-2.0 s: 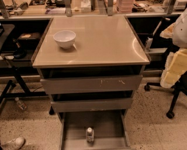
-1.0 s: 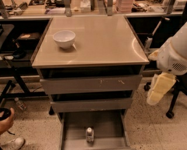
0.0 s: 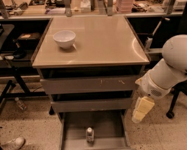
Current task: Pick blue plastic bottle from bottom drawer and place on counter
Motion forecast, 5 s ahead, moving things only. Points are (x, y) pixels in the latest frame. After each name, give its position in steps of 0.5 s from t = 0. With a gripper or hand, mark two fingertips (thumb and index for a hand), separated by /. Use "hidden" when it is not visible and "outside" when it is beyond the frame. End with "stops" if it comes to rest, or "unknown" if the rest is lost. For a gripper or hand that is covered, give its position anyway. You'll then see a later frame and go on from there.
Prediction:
robot gripper: (135, 121)/(136, 82) (124, 128)/(126, 93) (112, 134)/(116, 104) (111, 133)/(115, 104) (107, 130)/(112, 104) (104, 135)/(110, 110) (103, 137)/(108, 112) (99, 138)/(105, 114) (96, 139)/(103, 117) (96, 142)/(101, 119) (94, 145)/(97, 120)
human hand: outside (1, 96)/(0, 100) outside outside (8, 110)/(0, 115) outside (1, 99)/(0, 104) (1, 97)/(0, 102) (1, 96)/(0, 99) (1, 94)/(0, 98) outside

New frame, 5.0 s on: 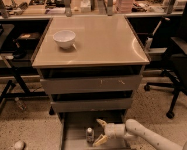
robot gripper: (94, 145)/(97, 120) (94, 145)/(97, 119) (93, 142)/(96, 117) (92, 140)/(95, 116) (91, 142)/(94, 117) (88, 143)/(91, 119) (87, 145)/(89, 121) (85, 141)/(87, 124) (84, 138)/(85, 127) stops
human hand: outside (1, 94)/(0, 98) (1, 92)/(0, 98) (0, 99)/(0, 105) (0, 101)/(0, 106) (1, 107)/(0, 111) outside outside outside outside outside

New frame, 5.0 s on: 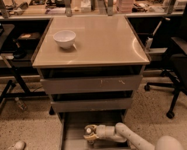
clear plastic bottle with white cap: (90, 135) (91, 132) (92, 127) (93, 124) (94, 120) (95, 118) (95, 117) (95, 111) (96, 110) (97, 105) (101, 99)
robot gripper: (84, 136)/(85, 128) (84, 133)/(85, 125) (85, 128)/(87, 119) (86, 124)/(88, 116) (87, 121)/(88, 112) (87, 118)/(89, 110) (87, 117)/(89, 109) (87, 112)/(89, 103) (87, 110)/(89, 101) (88, 106)/(89, 96) (91, 100)/(92, 90)

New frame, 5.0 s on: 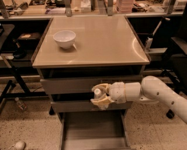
clear plastic bottle with white cap: (101, 99) (100, 99) (101, 94) (101, 89) (102, 81) (105, 71) (107, 60) (109, 48) (110, 39) (109, 34) (108, 33)
robot gripper: (91, 100)/(92, 90) (91, 100)/(91, 89) (91, 95)/(91, 84) (91, 91)/(91, 80) (92, 83)/(92, 71) (94, 72)/(94, 60) (96, 62)/(96, 49) (99, 48)/(99, 35) (101, 37)/(100, 26) (101, 31)/(100, 21) (101, 29)/(100, 21)

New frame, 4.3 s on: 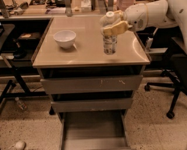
clear plastic bottle with white cap: (110, 34) (109, 33) (107, 32) (107, 33) (106, 35) (105, 36) (104, 37) (104, 37) (104, 37) (104, 37) (103, 36)
robot gripper: (102, 31)/(101, 21) (101, 30)/(100, 21) (100, 28)/(99, 20) (99, 27)/(99, 20) (99, 28)/(98, 22) (98, 29)/(98, 23) (97, 29)/(97, 24) (98, 30)/(97, 24) (98, 30)/(97, 25) (99, 30)/(98, 24) (104, 33)/(102, 22)

